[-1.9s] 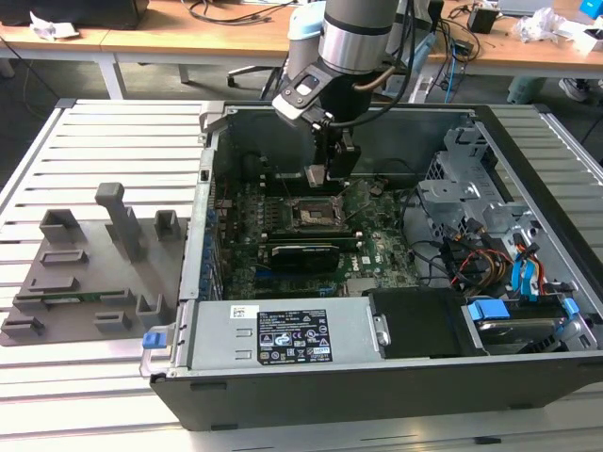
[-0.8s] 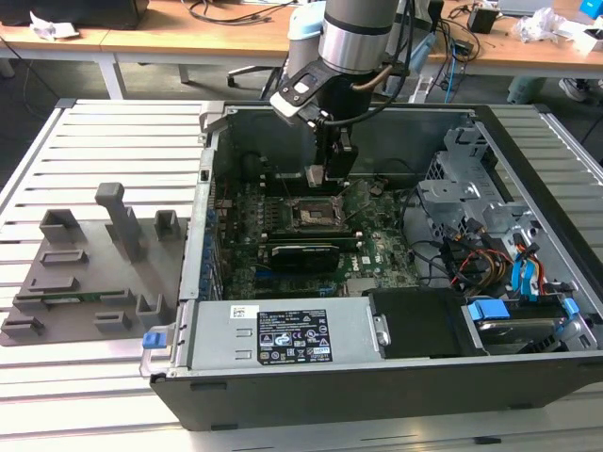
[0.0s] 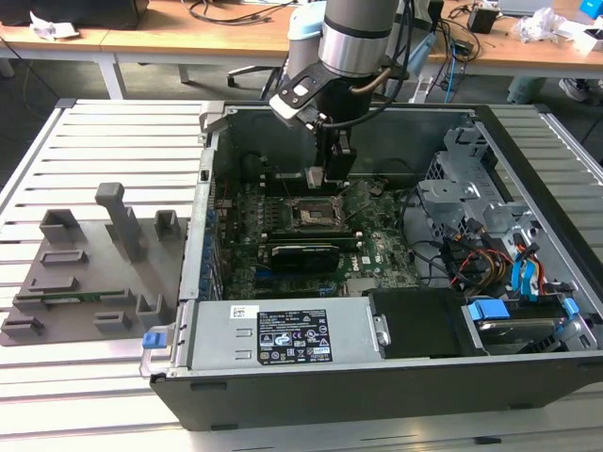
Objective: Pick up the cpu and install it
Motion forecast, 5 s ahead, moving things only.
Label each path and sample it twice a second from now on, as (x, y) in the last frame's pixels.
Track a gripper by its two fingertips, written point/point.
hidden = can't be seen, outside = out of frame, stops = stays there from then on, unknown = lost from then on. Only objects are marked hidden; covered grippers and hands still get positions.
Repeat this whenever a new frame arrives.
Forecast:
square silver CPU: (321, 177) (321, 179) (321, 180) (320, 182) (320, 184) (319, 186) (319, 188) (318, 191) (318, 193) (317, 197) (316, 202)
gripper: (326, 190)/(321, 171) (325, 194)/(320, 174) (325, 195)/(320, 176) (325, 196)/(320, 176) (325, 196)/(320, 177) (324, 198)/(320, 178) (324, 200)/(319, 180) (323, 202)/(318, 183) (320, 206)/(315, 187) (318, 211)/(314, 192) (318, 214)/(314, 195)

